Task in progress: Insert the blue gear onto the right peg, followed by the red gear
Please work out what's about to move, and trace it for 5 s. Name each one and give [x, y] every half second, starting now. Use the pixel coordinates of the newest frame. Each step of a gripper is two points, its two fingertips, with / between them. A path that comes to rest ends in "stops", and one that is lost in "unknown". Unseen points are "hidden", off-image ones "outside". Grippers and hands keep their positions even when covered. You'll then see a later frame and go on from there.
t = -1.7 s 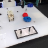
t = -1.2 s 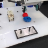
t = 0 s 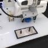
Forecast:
blue gear: [27, 19] [28, 19] [29, 19] [30, 18] [31, 17] [32, 18] [32, 23] [33, 28] [32, 27] [32, 27] [31, 28]
gripper: [17, 24]/[29, 22] [17, 24]/[29, 22] [19, 23]/[27, 23] [20, 22]/[28, 21] [21, 20]/[30, 19] [21, 21]/[31, 20] [19, 27]/[31, 26] [19, 34]/[31, 32] [19, 32]/[31, 31] [19, 31]/[30, 29] [17, 33]/[28, 32]

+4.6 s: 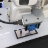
blue gear: [31, 27] [31, 28] [31, 27] [31, 27] [31, 28] [30, 30] [30, 31] [30, 31] [30, 30] stops
gripper: [18, 31]/[30, 30] [17, 33]/[28, 32] [18, 32]/[29, 31] [18, 32]/[29, 31] [18, 33]/[29, 32] [17, 36]/[28, 35] [18, 37]/[28, 35] [16, 31]/[33, 29] [18, 22]/[34, 20] [17, 16]/[31, 15] [16, 14]/[29, 13]

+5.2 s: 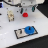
red gear: [25, 15] [25, 15] [25, 15] [25, 15] [25, 15] [26, 15] [28, 11] [29, 11] [32, 11] [35, 14] [36, 19]
gripper: [16, 14]/[28, 13] [15, 16]/[26, 15] [14, 17]/[25, 16] [14, 18]/[25, 17] [14, 18]/[25, 17] [18, 18]/[23, 17] [19, 14]/[25, 13] [21, 12]/[27, 12] [23, 12]/[29, 12] [25, 16]/[32, 15] [25, 22]/[33, 21]

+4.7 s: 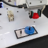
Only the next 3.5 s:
red gear: [36, 16] [35, 21] [33, 26] [31, 27] [31, 27] [31, 25] [31, 26] [30, 28]
gripper: [25, 18]/[33, 17] [24, 25]/[32, 24] [21, 29]/[29, 28] [19, 31]/[27, 30] [19, 31]/[27, 30] [20, 29]/[27, 28] [19, 29]/[27, 28] [18, 32]/[26, 31]

